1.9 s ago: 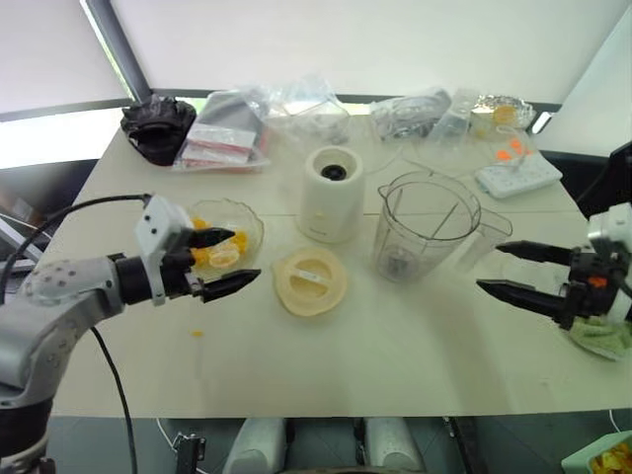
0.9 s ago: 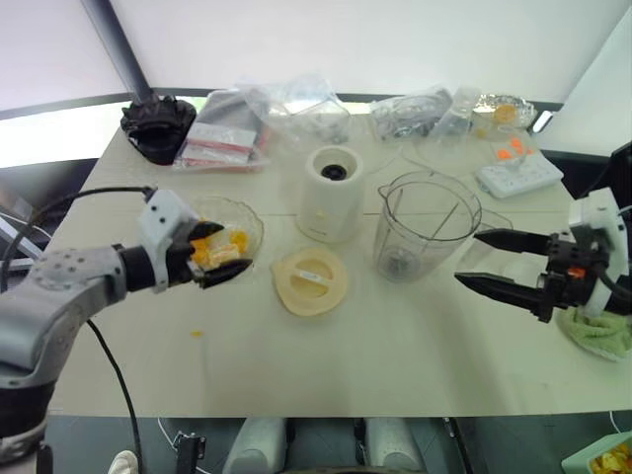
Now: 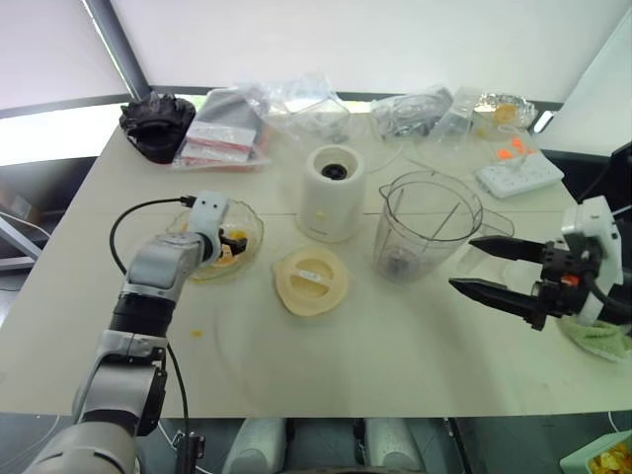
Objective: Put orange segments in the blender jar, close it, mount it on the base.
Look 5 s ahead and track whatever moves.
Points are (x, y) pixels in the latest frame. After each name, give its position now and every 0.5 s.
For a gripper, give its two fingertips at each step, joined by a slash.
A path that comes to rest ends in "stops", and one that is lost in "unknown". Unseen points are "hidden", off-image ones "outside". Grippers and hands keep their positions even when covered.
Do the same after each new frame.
orange segment: (237, 242) (237, 242) (237, 242) (241, 238) (232, 228) (222, 176) (292, 94) (408, 117) (411, 225) (412, 269) (412, 269)
left gripper: (215, 235)/(247, 242) (224, 234)/(254, 239) (230, 234)/(257, 237) (237, 232)/(250, 235) (229, 225)/(235, 228) (219, 173)/(226, 176) (293, 87)/(299, 92) (420, 98)/(426, 109) (446, 150)/(456, 187) (431, 134)/(450, 174) (350, 140)/(379, 170)
right gripper: (468, 242)/(448, 280) (474, 245)/(452, 284) (479, 241)/(455, 280) (482, 240)/(455, 279) (481, 238)/(454, 278) (476, 243)/(451, 281) (478, 252)/(450, 287) (495, 261)/(460, 294) (505, 270)/(465, 300) (518, 275)/(474, 302) (563, 288)/(512, 305)

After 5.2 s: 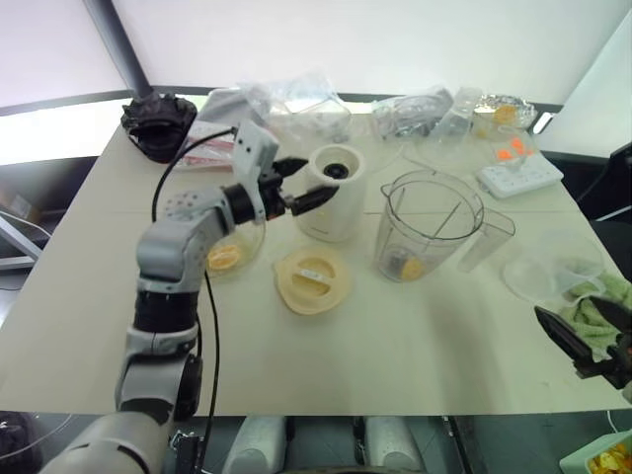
translucent plastic measuring cup: (551, 269) (551, 269) (551, 269) (551, 269) (551, 269) (552, 270) (555, 275) (554, 270) (541, 252) (549, 202) (569, 155)
left gripper: (308, 161)/(339, 187) (298, 193)/(329, 219) (290, 217)/(321, 242) (303, 237)/(335, 265) (309, 242)/(342, 271) (306, 239)/(340, 266) (303, 236)/(337, 264) (303, 234)/(338, 263) (300, 236)/(332, 266) (299, 236)/(330, 267) (314, 234)/(342, 266)
right gripper: (590, 296)/(534, 307) (610, 296)/(558, 300) (624, 293)/(576, 292) (626, 292)/(580, 292) (622, 285)/(580, 286) (613, 280)/(582, 282) (598, 280)/(585, 286) (594, 275)/(587, 278) (579, 260)/(571, 264) (591, 212)/(582, 217) (621, 155)/(612, 163)

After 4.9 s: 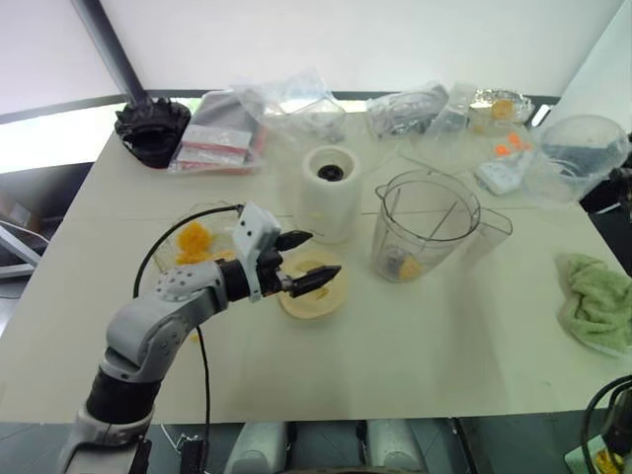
translucent plastic measuring cup: (576, 159) (546, 143) (532, 147) (519, 158) (506, 162) (499, 162) (498, 160) (497, 159) (497, 157) (507, 158) (534, 174)
right gripper: (626, 166)/(617, 173) (604, 121)/(594, 131) (585, 115)/(577, 124) (566, 119)/(560, 128) (548, 120)/(542, 129) (542, 118)/(536, 126) (539, 112)/(534, 121) (537, 108)/(532, 117) (538, 106)/(533, 115) (550, 112)/(545, 122) (578, 147)/(571, 156)

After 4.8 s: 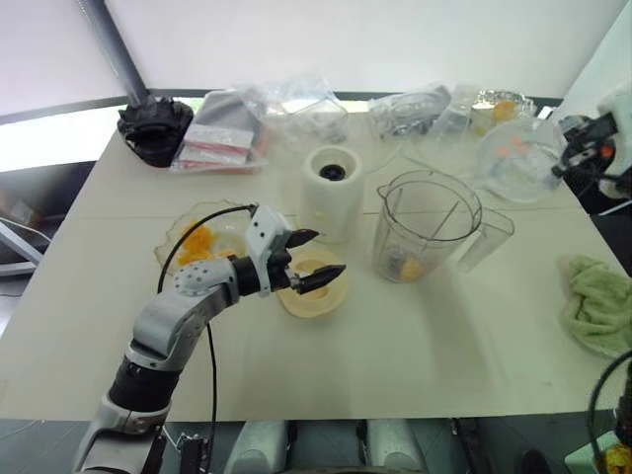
translucent plastic measuring cup: (521, 161) (552, 194) (564, 224) (552, 239) (545, 239) stops
left gripper: (319, 233)/(347, 266) (318, 234)/(345, 267) (316, 237)/(343, 270) (314, 239)/(341, 273) (313, 239)/(341, 273) (315, 239)/(342, 273) (306, 239)/(330, 275) (294, 247)/(301, 284) (296, 255)/(292, 283) (306, 261)/(301, 283) (314, 266)/(310, 288)
right gripper: (567, 122)/(561, 132) (595, 185)/(587, 192) (605, 233)/(596, 238) (594, 249)/(583, 254) (597, 248)/(574, 252) (609, 249)/(573, 257) (623, 250)/(576, 253) (582, 257)/(536, 263) (535, 267)/(492, 280) (527, 272)/(481, 287) (535, 270)/(486, 284)

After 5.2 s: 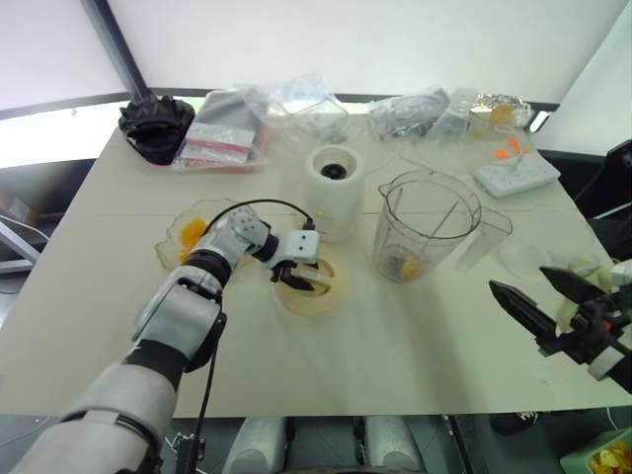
orange segment: (412, 269) (412, 269) (412, 269) (412, 269) (411, 269) (384, 283) (361, 292) stops
cream blender lid: (311, 281) (313, 273) (319, 258) (320, 244) (308, 222) (291, 172) (309, 151) (340, 193) (358, 220) (350, 232) (356, 238)
clear blender jar: (429, 227) (429, 227) (429, 227) (429, 227) (429, 228) (394, 240) (359, 252) (351, 254) (351, 254) (351, 254) (357, 255)
left gripper: (318, 268)/(314, 289) (320, 261)/(319, 277) (327, 249)/(327, 262) (328, 234)/(328, 247) (315, 211)/(318, 225) (297, 157)/(302, 174) (315, 133)/(321, 154) (351, 177)/(352, 197) (370, 204)/(369, 224) (362, 219)/(361, 237) (369, 225)/(366, 242)
right gripper: (539, 268)/(489, 281) (526, 257)/(475, 264) (520, 247)/(471, 247) (507, 236)/(469, 238) (492, 233)/(473, 238) (448, 233)/(436, 240) (416, 235)/(407, 242) (408, 234)/(400, 243) (408, 234)/(399, 243) (409, 234)/(400, 243) (415, 236)/(405, 244)

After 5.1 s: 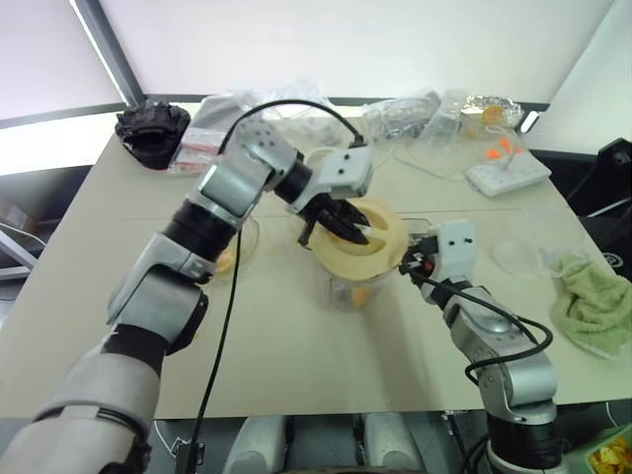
orange segment: (360, 295) (363, 294) (363, 293) (363, 292) (362, 291) (361, 289) (375, 247) (397, 179) (377, 144) (327, 115) (330, 134)
cream blender lid: (357, 239) (360, 237) (359, 235) (358, 232) (351, 229) (349, 228) (371, 168) (407, 68) (384, 23) (318, 5) (316, 17)
clear blender jar: (358, 256) (360, 255) (360, 254) (359, 254) (356, 252) (355, 251) (372, 202) (400, 122) (376, 83) (318, 57) (318, 79)
left gripper: (371, 226)/(368, 243) (371, 222)/(371, 240) (369, 218)/(372, 236) (367, 213)/(373, 232) (365, 190)/(379, 214) (322, 151)/(341, 167) (278, 146)/(299, 160) (255, 174)/(276, 190) (262, 183)/(284, 198) (273, 186)/(296, 200) (270, 184)/(293, 198)
right gripper: (417, 236)/(407, 244) (417, 235)/(407, 243) (415, 234)/(405, 242) (413, 233)/(403, 241) (410, 229)/(400, 238) (409, 227)/(400, 236) (431, 178)/(421, 187) (466, 97)/(457, 106) (442, 53)/(433, 62) (379, 22)/(371, 30) (376, 48)/(367, 57)

